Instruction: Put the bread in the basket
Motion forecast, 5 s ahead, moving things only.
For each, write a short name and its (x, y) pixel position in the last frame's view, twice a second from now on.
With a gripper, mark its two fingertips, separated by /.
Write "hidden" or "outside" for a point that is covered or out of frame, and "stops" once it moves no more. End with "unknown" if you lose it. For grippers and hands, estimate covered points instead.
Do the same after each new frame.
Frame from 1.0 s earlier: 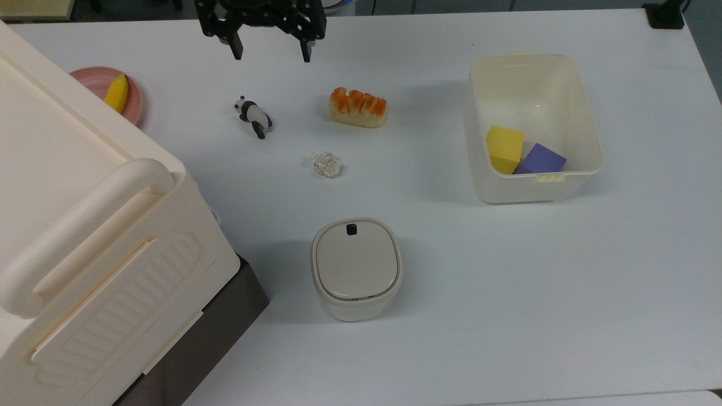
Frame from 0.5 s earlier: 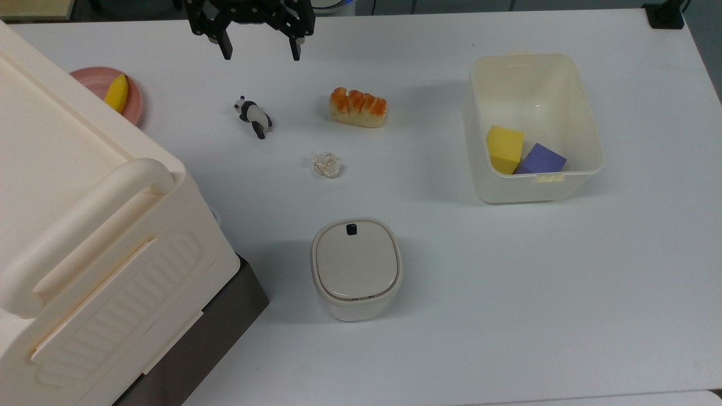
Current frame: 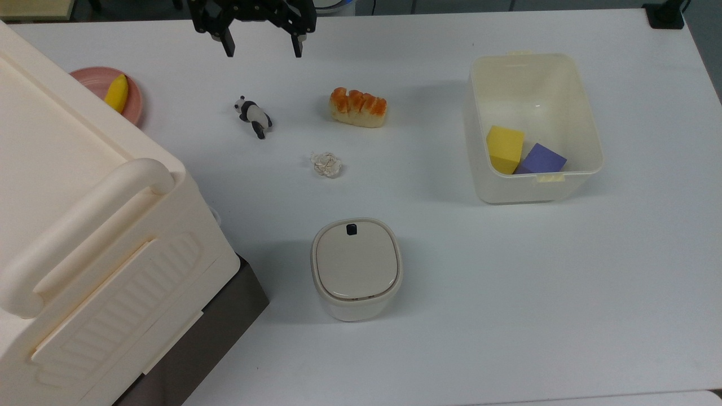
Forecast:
bread loaf: (359, 108) (359, 108) (359, 108) (359, 108) (359, 108) (359, 108) (359, 108) (359, 109) (358, 110) (362, 117) (378, 123)
gripper: (235, 52)/(297, 52) (268, 69)/(326, 63) (302, 83)/(348, 59) (299, 89)/(332, 55) (320, 93)/(346, 57) (336, 106)/(354, 69) (340, 113)/(355, 75) (342, 116)/(355, 81) (346, 107)/(348, 102) (346, 114)/(348, 110) (366, 111)/(369, 109)

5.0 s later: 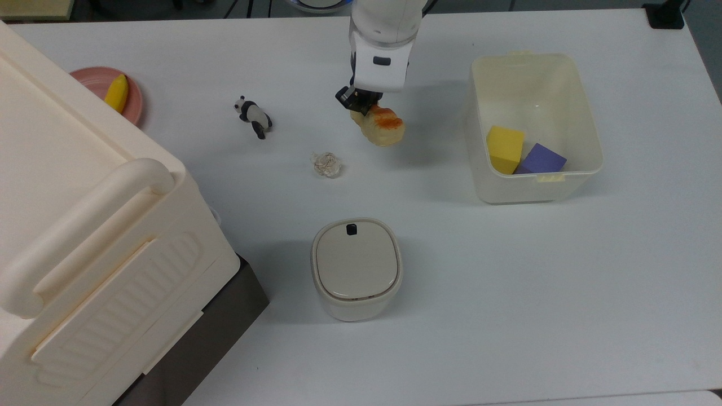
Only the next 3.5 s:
bread loaf: (377, 123) (431, 109) (494, 86) (516, 81) (498, 103) stops
gripper: (365, 111)/(368, 109) (416, 96)/(421, 94) (483, 73)/(487, 71) (508, 64)/(515, 60) (492, 71)/(532, 49) (446, 85)/(497, 68) (305, 93)/(366, 93) (267, 67)/(329, 71)

